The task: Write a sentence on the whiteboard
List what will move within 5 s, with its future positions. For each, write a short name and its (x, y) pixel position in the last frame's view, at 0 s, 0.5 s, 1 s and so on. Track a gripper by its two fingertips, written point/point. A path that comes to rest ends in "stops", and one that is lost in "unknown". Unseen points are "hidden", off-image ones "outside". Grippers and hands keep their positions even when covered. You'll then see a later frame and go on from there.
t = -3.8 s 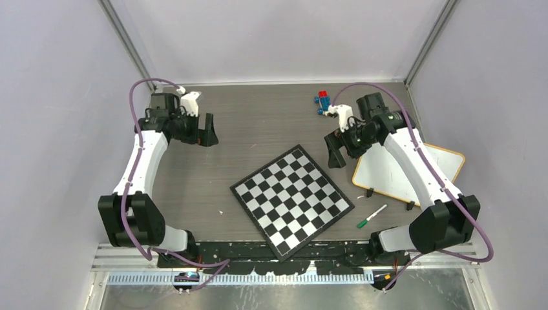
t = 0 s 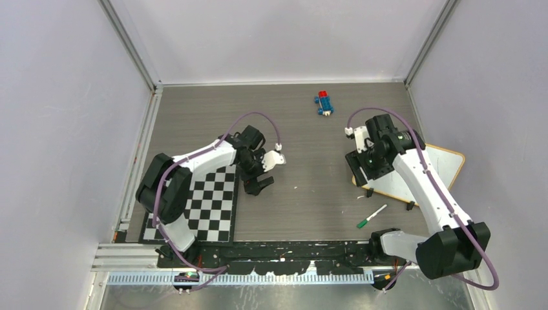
yellow-framed whiteboard: (408, 170) (408, 170) (408, 170) (408, 170) (408, 170) (408, 169) (409, 169) (398, 163) (371, 153) (336, 141) (333, 140)
robot's left gripper: (253, 174)/(258, 194) (271, 163)/(284, 179) (287, 148)/(305, 160) (264, 133)/(283, 138) (257, 134)/(274, 136) (253, 135)/(269, 135) (246, 133)/(262, 131) (242, 132)/(256, 129) (236, 131)/(250, 126) (229, 133)/(243, 128) (228, 134)/(243, 128)
robot's right gripper: (358, 184)/(374, 177) (365, 186)/(376, 178) (369, 196)/(377, 187) (366, 199)/(365, 185) (374, 201)/(367, 190) (370, 200)/(362, 191) (368, 193)/(364, 189) (359, 180)/(357, 177) (326, 168)/(323, 166) (297, 163)/(292, 160) (297, 165)/(281, 157)

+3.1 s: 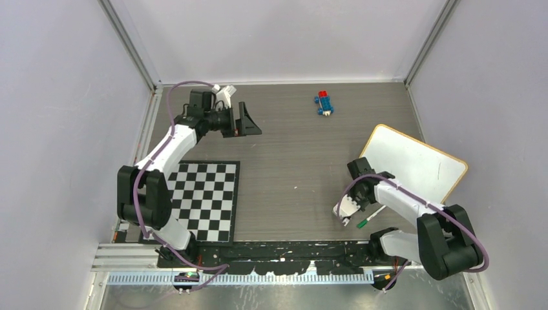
yellow-framed whiteboard: (411, 170) (394, 161) (362, 150) (335, 141) (332, 140) (329, 139) (329, 138) (329, 138) (322, 128) stops
robot's left gripper: (246, 134)/(261, 131) (241, 132)/(255, 128) (234, 131)/(248, 126) (229, 134)/(243, 128) (228, 134)/(243, 128) (246, 140)/(262, 139) (282, 153)/(296, 160) (292, 153)/(302, 158) (290, 148)/(292, 149) (289, 152)/(297, 153) (284, 143)/(303, 147)
robot's right gripper: (366, 190)/(363, 187) (356, 177)/(353, 174) (318, 167)/(315, 165) (295, 163)/(287, 159) (299, 164)/(283, 154) (297, 148)/(301, 122) (346, 128)/(371, 120) (367, 133)/(389, 138) (365, 141)/(385, 148) (359, 149)/(378, 155) (340, 154)/(359, 155)

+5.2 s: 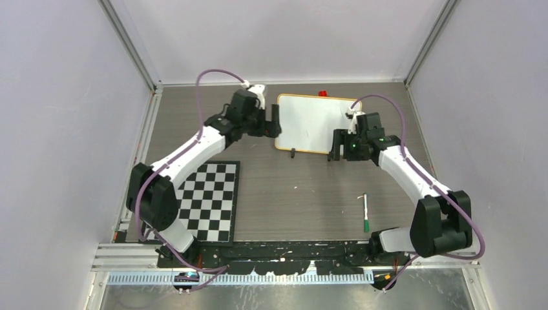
yellow-framed whiteboard: (319, 125) (319, 125) (318, 125) (316, 125) (298, 136) (289, 141) (281, 144) (275, 146) (270, 148) (265, 151) (265, 151)
robot's left gripper: (259, 128)/(282, 131) (243, 128)/(260, 125) (251, 125)/(265, 122) (254, 123)/(267, 121) (251, 132)/(261, 133) (250, 141)/(257, 142) (242, 150)/(243, 150) (238, 157)/(238, 157) (234, 160)/(235, 161) (218, 152)/(234, 157) (204, 131)/(224, 138)
robot's right gripper: (331, 156)/(349, 156) (325, 157)/(339, 156) (326, 158)/(332, 158) (327, 158)/(331, 158) (315, 166)/(318, 166) (310, 169)/(313, 168) (306, 170)/(309, 169) (303, 168)/(306, 167) (302, 168)/(305, 167) (297, 170)/(300, 168) (306, 167)/(321, 157)

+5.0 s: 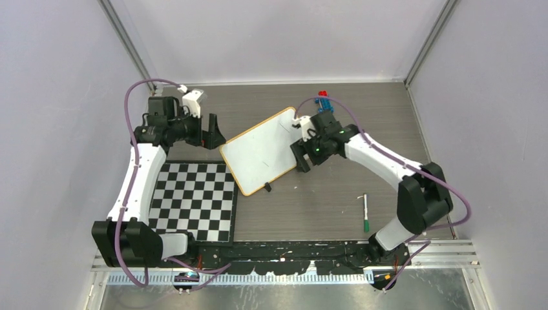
white marker pen: (366, 212) (366, 212) (366, 211) (363, 202) (337, 147) (302, 122) (292, 118) (291, 142) (296, 163) stops
green marker cap: (366, 226) (366, 226) (367, 226) (369, 214) (337, 159) (297, 135) (286, 132) (278, 153) (280, 169) stops
robot's left gripper: (204, 134)/(225, 140) (204, 129)/(225, 135) (202, 128)/(224, 134) (205, 126)/(226, 130) (221, 120)/(239, 129) (272, 132)/(286, 146) (287, 138)/(289, 140) (275, 161)/(276, 162) (278, 176)/(279, 178) (278, 172)/(278, 174) (281, 170)/(281, 172)
robot's right gripper: (300, 169)/(315, 159) (354, 191)/(366, 185) (360, 200)/(368, 196) (358, 189)/(359, 189) (337, 129)/(337, 129) (307, 101)/(308, 101) (299, 102)/(299, 102) (300, 130)/(308, 131) (293, 159)/(298, 158) (292, 165)/(297, 164) (292, 166)/(295, 165)

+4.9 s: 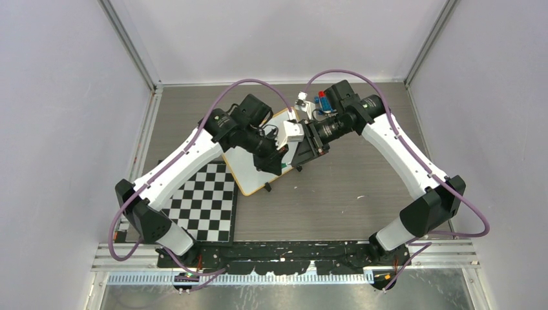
white marker pen: (298, 161) (298, 161) (299, 161) (307, 155) (329, 143) (332, 148) (331, 147) (332, 147) (334, 146) (338, 145) (343, 146)
green marker cap: (283, 166) (283, 167) (284, 167) (285, 168) (268, 187) (254, 204) stops
robot's left gripper: (281, 170)/(281, 172) (282, 172)/(282, 174) (283, 173)/(283, 175) (289, 168)/(290, 170) (263, 192)/(264, 194) (251, 206)/(251, 208) (254, 202)/(253, 211) (268, 187)/(265, 203) (274, 187)/(265, 201) (274, 186)/(268, 193) (275, 185)/(272, 187)
robot's right gripper: (292, 165)/(295, 164) (292, 165)/(295, 165) (293, 164)/(294, 163) (301, 156)/(303, 156) (329, 144)/(331, 144) (332, 148)/(333, 148) (332, 147)/(333, 148) (332, 148)/(333, 148) (333, 147)/(335, 147) (337, 145)/(338, 146) (344, 145)/(345, 146)

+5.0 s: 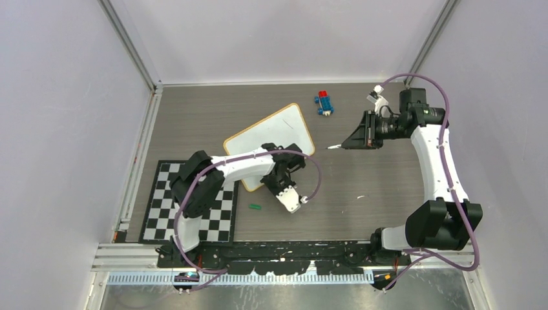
yellow-framed whiteboard: (269, 147) (294, 139) (308, 133) stops
white marker pen: (342, 146) (353, 147) (362, 148) (366, 143) (369, 138) (372, 134) (354, 140) (341, 146) (335, 145) (332, 141) (329, 140)
robot's left gripper: (275, 185)/(272, 187) (292, 177)/(289, 179) (304, 170)/(301, 172) (318, 165)/(296, 174) (309, 166)/(286, 176) (296, 150)/(278, 169) (258, 128)/(263, 152) (239, 136)/(256, 147) (249, 129)/(263, 132) (255, 128)/(268, 130) (260, 130)/(271, 132)
robot's right gripper: (343, 145)/(345, 146) (354, 148)/(355, 148) (365, 148)/(366, 148) (374, 140)/(375, 140) (378, 133)/(379, 134) (370, 135)/(372, 135) (351, 137)/(352, 137) (337, 149)/(338, 149) (332, 145)/(334, 145) (329, 141)/(331, 141) (327, 140)/(328, 139)

